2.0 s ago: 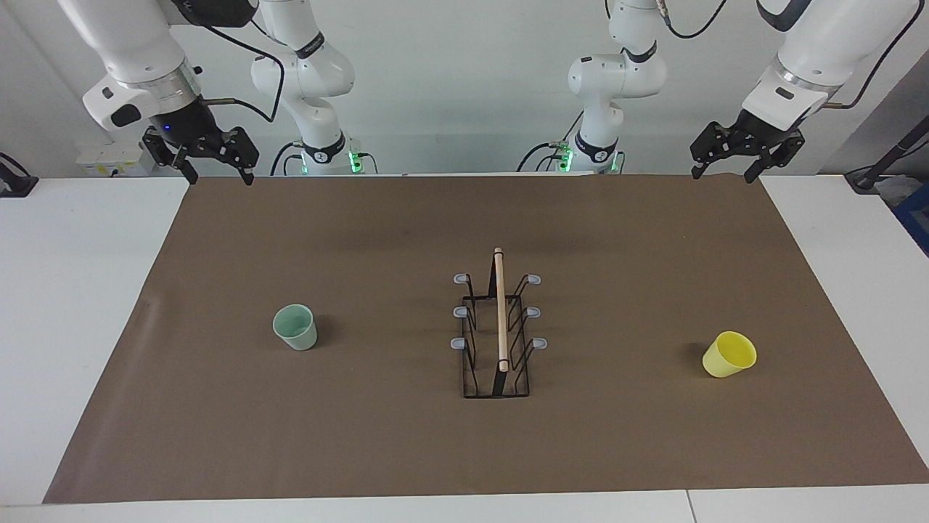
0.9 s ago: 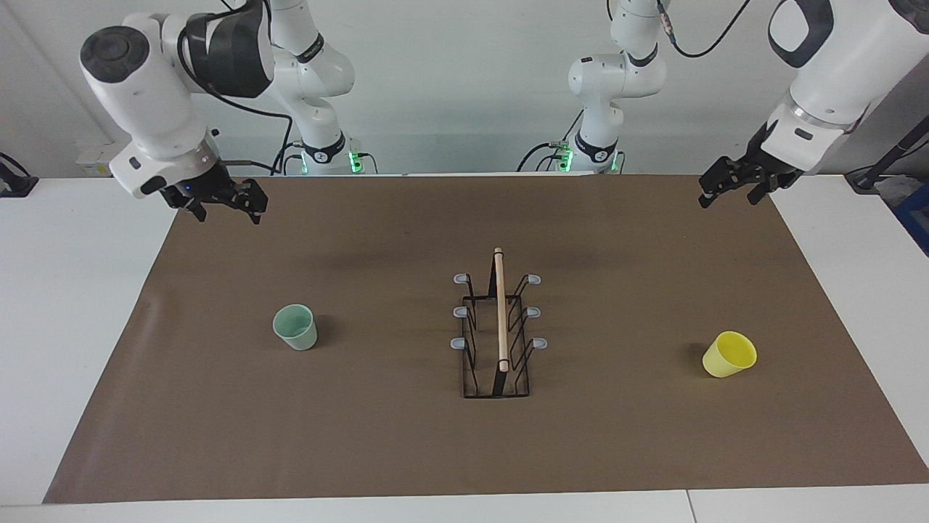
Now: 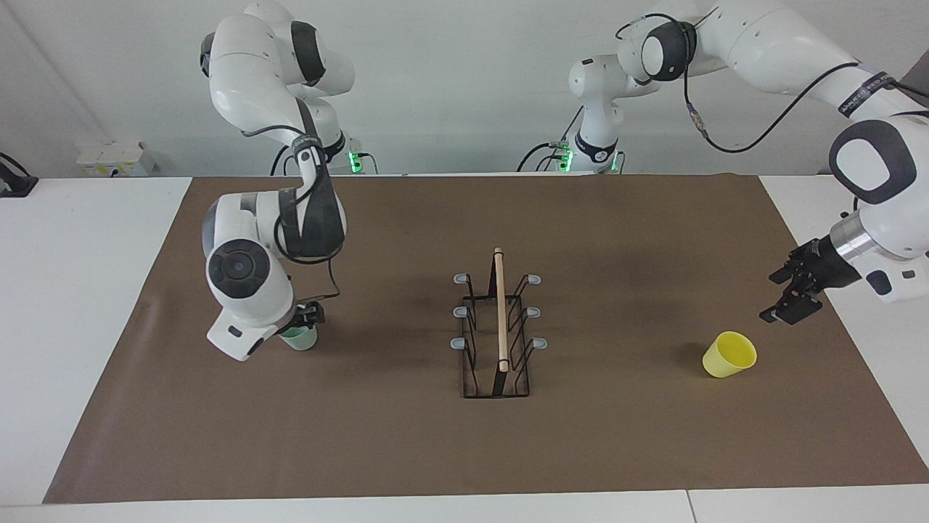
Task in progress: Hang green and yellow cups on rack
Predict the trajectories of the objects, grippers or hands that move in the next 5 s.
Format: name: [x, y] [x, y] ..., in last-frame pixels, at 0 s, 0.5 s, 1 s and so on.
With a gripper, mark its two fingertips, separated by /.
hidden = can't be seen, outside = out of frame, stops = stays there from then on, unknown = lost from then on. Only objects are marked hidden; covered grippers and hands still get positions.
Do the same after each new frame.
green cup: [295, 327] [295, 327] [295, 327] [295, 327] [295, 327] [293, 327] [288, 327] [286, 318] [302, 303] [347, 283] [385, 273]
yellow cup: [729, 354] [729, 354] [729, 354] [729, 354] [726, 354] [720, 355] [714, 357] [730, 356] [737, 347] [752, 322] [739, 299]
robot's left gripper: [768, 318]/[775, 282] [801, 366]/[781, 326] [804, 374]/[768, 337] [776, 357]/[740, 326] [752, 360]/[714, 332] [734, 375]/[693, 350] [726, 377]/[696, 359] [744, 381]/[710, 364] [756, 371]/[723, 353] [777, 346]/[743, 330] [758, 320]/[741, 305]
robot's right gripper: [261, 333]/[309, 326] [288, 349]/[327, 325] [311, 346]/[329, 312] [318, 342]/[320, 305] [310, 346]/[307, 309] [306, 350]/[301, 314] [296, 347]/[292, 321] [292, 344]/[296, 318] [290, 318]/[307, 294] [335, 299]/[356, 274] [379, 291]/[399, 264]

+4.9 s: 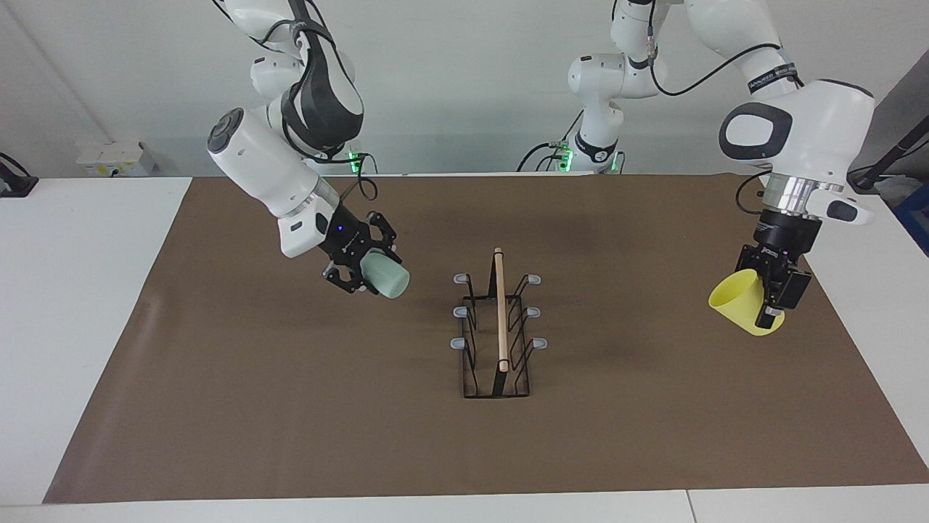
green cup: [383, 275] [398, 260] [412, 252] [435, 251] [447, 251] [455, 262] [461, 264] [460, 270] [462, 275] [463, 288] [461, 290]
yellow cup: [746, 302] [695, 277] [643, 266] [604, 249] [566, 248] [558, 264] [545, 271] [526, 287] stops
robot's left gripper: [765, 325]/[744, 309] [704, 294]/[707, 280] [643, 284]/[659, 269] [602, 264]/[622, 251] [563, 261]/[586, 250] [559, 282]/[582, 269] [541, 289]/[564, 275] [533, 286]/[560, 271] [533, 276]/[565, 259] [573, 280]/[612, 260] [626, 282]/[672, 266]
robot's right gripper: [376, 291]/[397, 264] [397, 281]/[415, 251] [411, 270]/[428, 238] [436, 269]/[452, 238] [445, 267]/[460, 235] [456, 281]/[468, 250] [464, 278]/[476, 248] [461, 285]/[474, 256] [461, 290]/[475, 259] [454, 295]/[473, 256] [409, 312]/[433, 276]

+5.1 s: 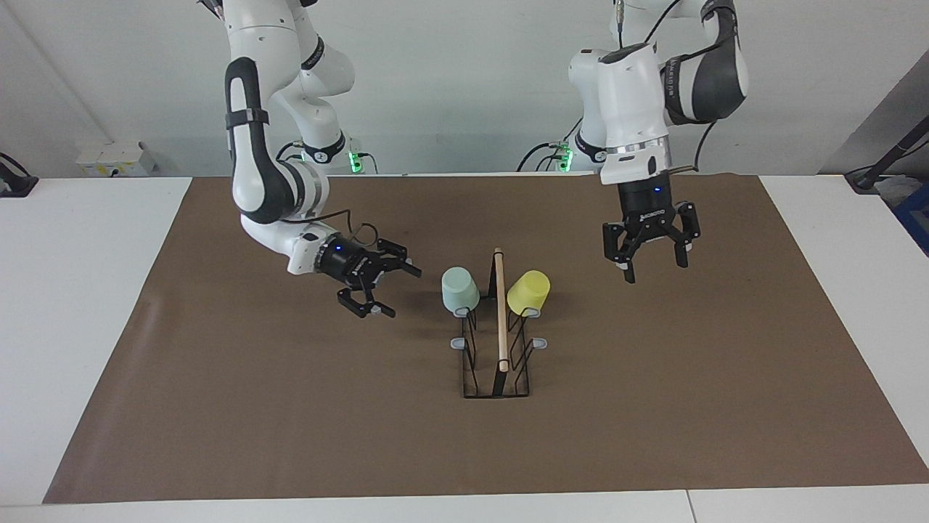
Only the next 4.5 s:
robot's left gripper: [633, 280]/[681, 266] [669, 263]/[722, 259] [702, 241]/[754, 243] [718, 223]/[770, 227] [715, 197]/[767, 202] [694, 183]/[746, 189] stops
robot's right gripper: [399, 313]/[423, 276] [312, 320]/[334, 285] [272, 330]/[292, 295] [256, 333]/[284, 298] [234, 315]/[279, 290] [201, 270]/[257, 262] [173, 202]/[229, 203] [179, 180]/[233, 181] [198, 177]/[251, 176] [204, 177]/[257, 176]

